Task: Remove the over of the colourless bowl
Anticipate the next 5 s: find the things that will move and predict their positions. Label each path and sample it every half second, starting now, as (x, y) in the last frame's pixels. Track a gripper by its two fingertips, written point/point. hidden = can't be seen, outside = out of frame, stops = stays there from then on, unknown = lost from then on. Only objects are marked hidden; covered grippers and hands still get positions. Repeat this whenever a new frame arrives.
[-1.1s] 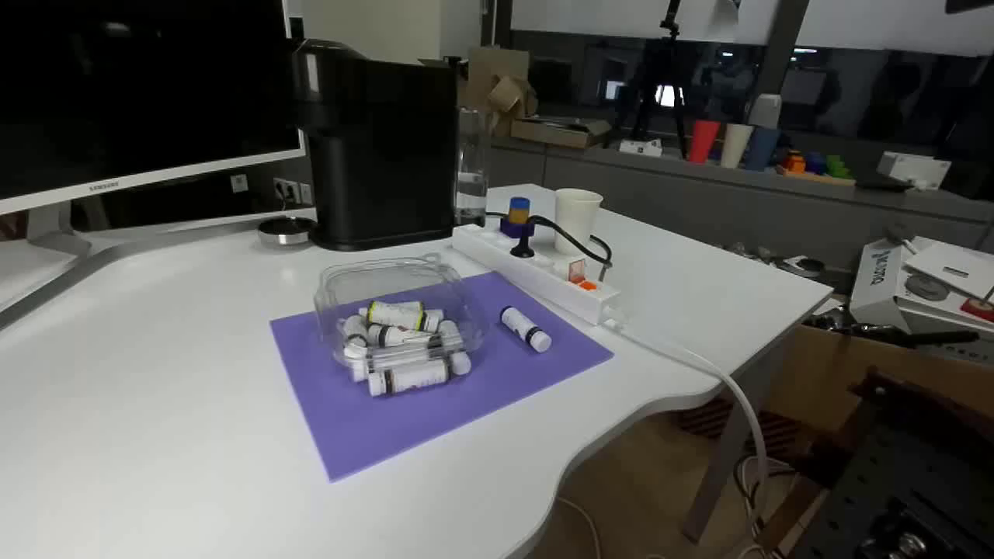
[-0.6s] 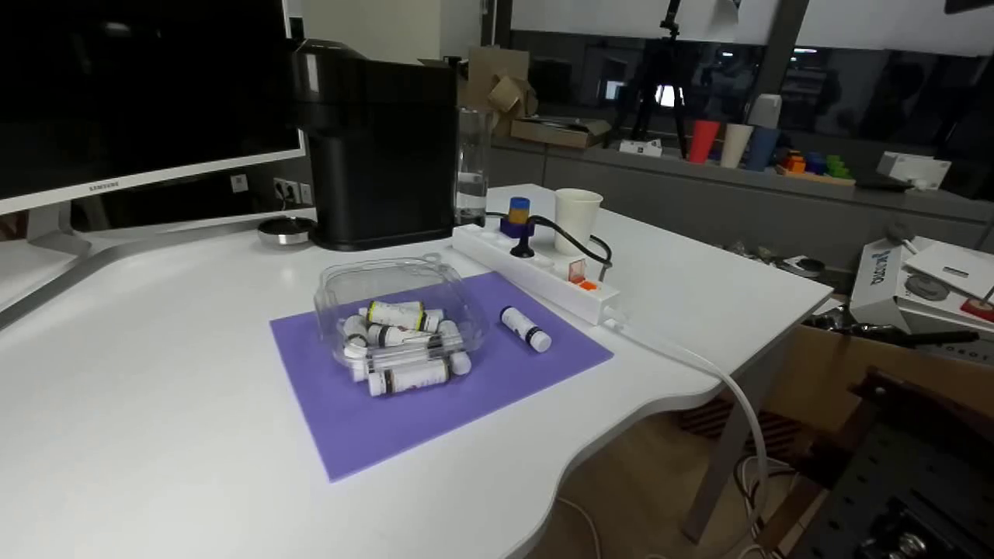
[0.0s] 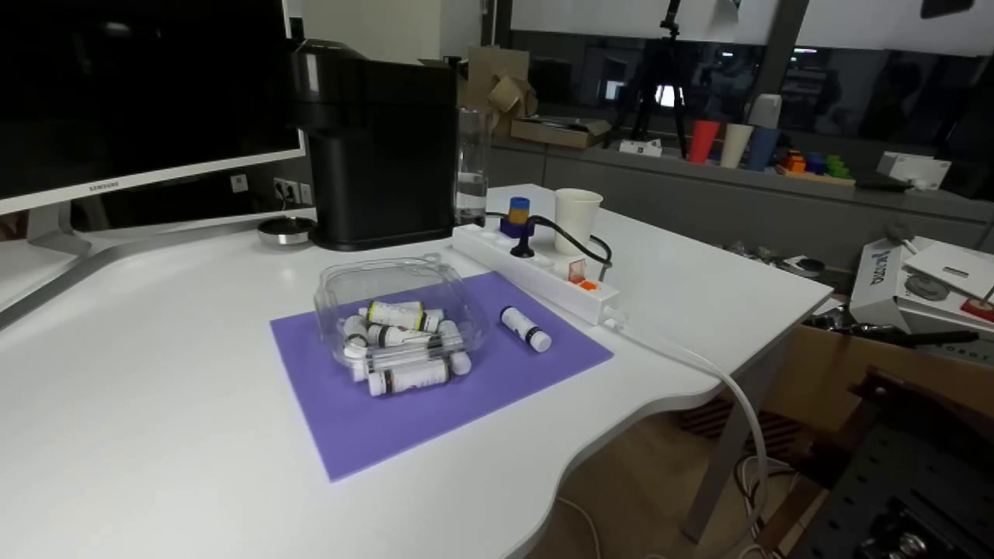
black robot gripper: outside (687, 62)/(740, 65) (514, 137)/(570, 130) (497, 148)/(551, 145) (472, 198)/(524, 190) (441, 241)/(491, 230) (418, 258)/(466, 249) (405, 269)/(452, 258) (393, 273)/(440, 263) (378, 265)/(430, 254) (358, 243)/(422, 234)

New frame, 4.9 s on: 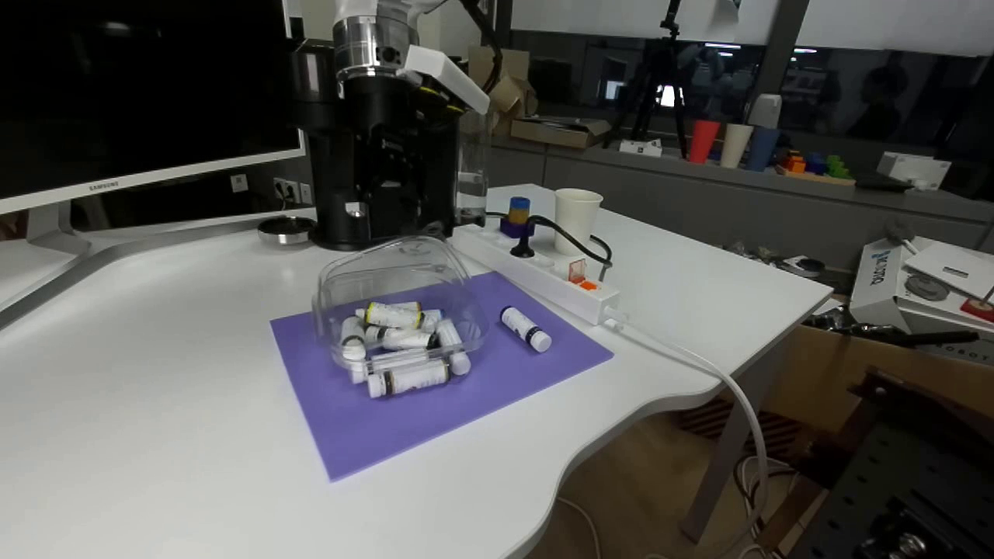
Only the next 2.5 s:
clear plastic lid: (391, 292) (361, 272) (325, 272) (255, 304) (206, 376) (208, 379)
black robot gripper: (362, 245)/(424, 236) (324, 227)/(398, 221) (267, 212)/(352, 213) (194, 174)/(296, 191) (185, 141)/(296, 164) (231, 134)/(335, 146)

